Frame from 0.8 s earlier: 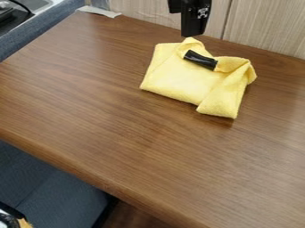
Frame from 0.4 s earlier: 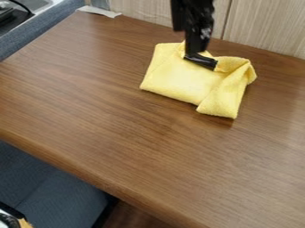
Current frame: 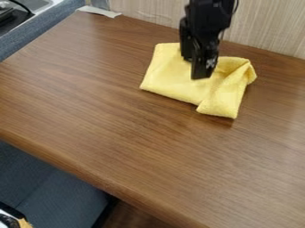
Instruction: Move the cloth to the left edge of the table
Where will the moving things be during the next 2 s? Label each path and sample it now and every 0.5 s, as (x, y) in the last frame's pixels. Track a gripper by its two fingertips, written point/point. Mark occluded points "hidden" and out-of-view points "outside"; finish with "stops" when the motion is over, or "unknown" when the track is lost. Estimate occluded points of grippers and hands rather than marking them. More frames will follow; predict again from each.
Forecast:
yellow cloth: (198, 78) (193, 76) (164, 64) (135, 51) (112, 46)
black robot gripper: (187, 58)/(200, 78) (181, 70)/(191, 90) (152, 58)/(165, 75) (123, 47)/(138, 61) (100, 40)/(115, 54)

